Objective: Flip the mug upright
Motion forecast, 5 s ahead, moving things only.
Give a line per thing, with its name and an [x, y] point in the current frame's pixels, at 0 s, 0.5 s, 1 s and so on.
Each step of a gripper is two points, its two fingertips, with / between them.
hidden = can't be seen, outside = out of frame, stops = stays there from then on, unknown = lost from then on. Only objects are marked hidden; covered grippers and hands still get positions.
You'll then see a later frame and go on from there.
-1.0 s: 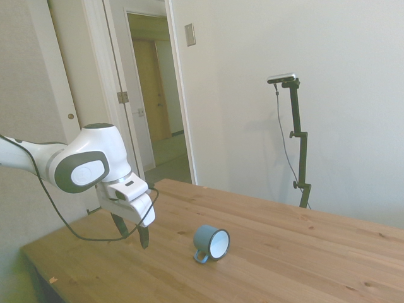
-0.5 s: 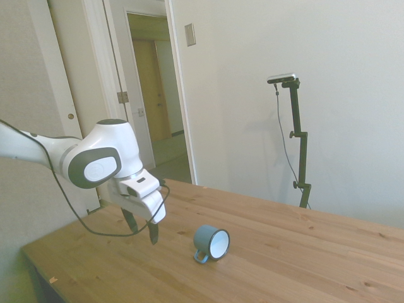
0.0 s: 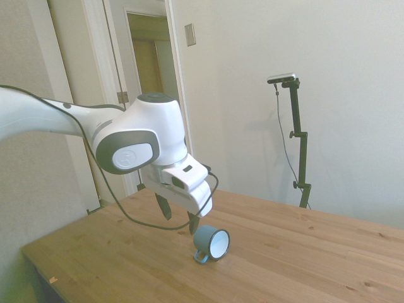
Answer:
blue enamel mug: [211, 243] [211, 243] [211, 243] [211, 243] [211, 243] [211, 243] [211, 243] [211, 243] [215, 240] [216, 237] [216, 228]
gripper: [195, 232]/[173, 218] [218, 230]/[195, 214] [234, 244]/[211, 225] [225, 242]/[206, 222] [216, 243]/[199, 223] [217, 245]/[201, 224] [213, 243]/[197, 222] [209, 239]/[200, 227] [205, 235]/[201, 230] [206, 232]/[206, 232] [206, 221]/[206, 221]

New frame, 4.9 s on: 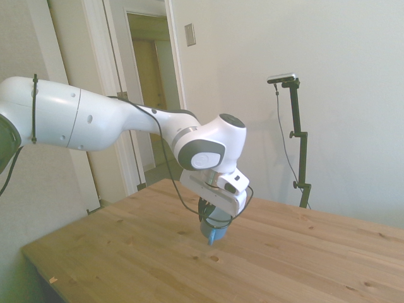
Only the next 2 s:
blue enamel mug: [215, 225] [219, 236] [222, 245] stops
gripper: [205, 221]/[205, 221] [214, 236]/[214, 236] [214, 249]/[214, 249] [216, 250]/[215, 250] [204, 228]/[194, 225]

